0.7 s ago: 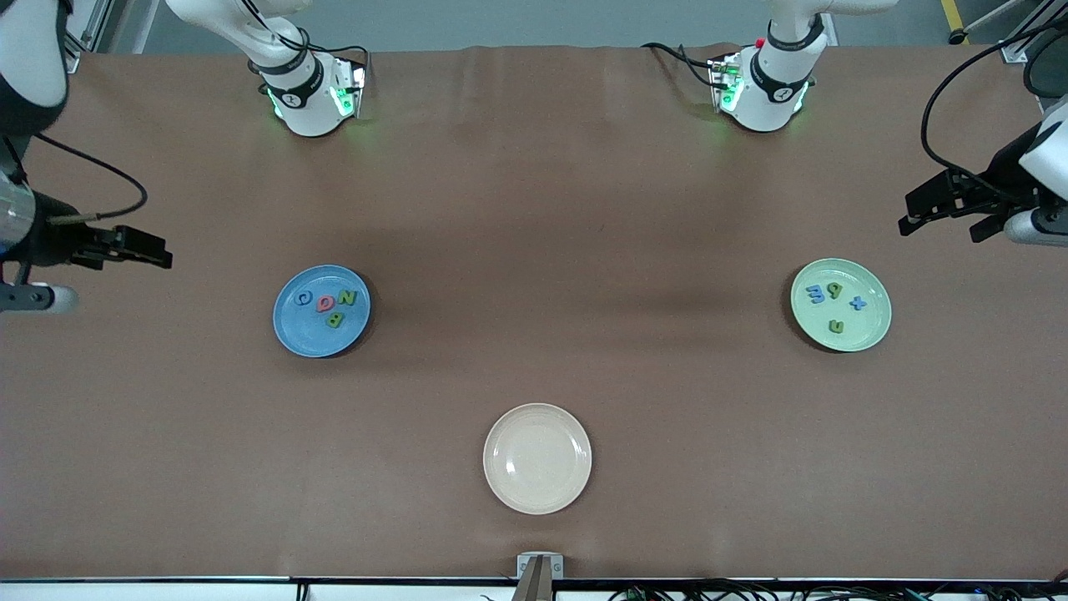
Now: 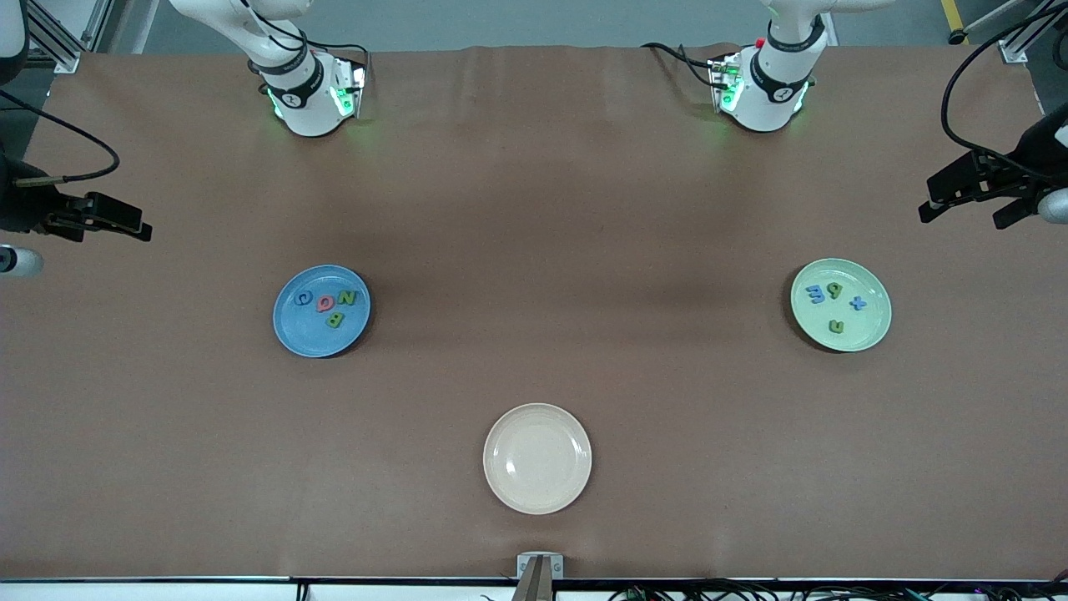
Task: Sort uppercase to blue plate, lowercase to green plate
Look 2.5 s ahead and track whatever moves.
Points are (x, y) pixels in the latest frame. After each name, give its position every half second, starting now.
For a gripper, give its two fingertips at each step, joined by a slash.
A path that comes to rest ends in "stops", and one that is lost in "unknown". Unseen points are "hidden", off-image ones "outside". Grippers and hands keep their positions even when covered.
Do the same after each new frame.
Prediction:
robot's right gripper: (85, 235)/(148, 235) (86, 227)/(150, 224) (67, 206)/(134, 201) (49, 189)/(119, 183) stops

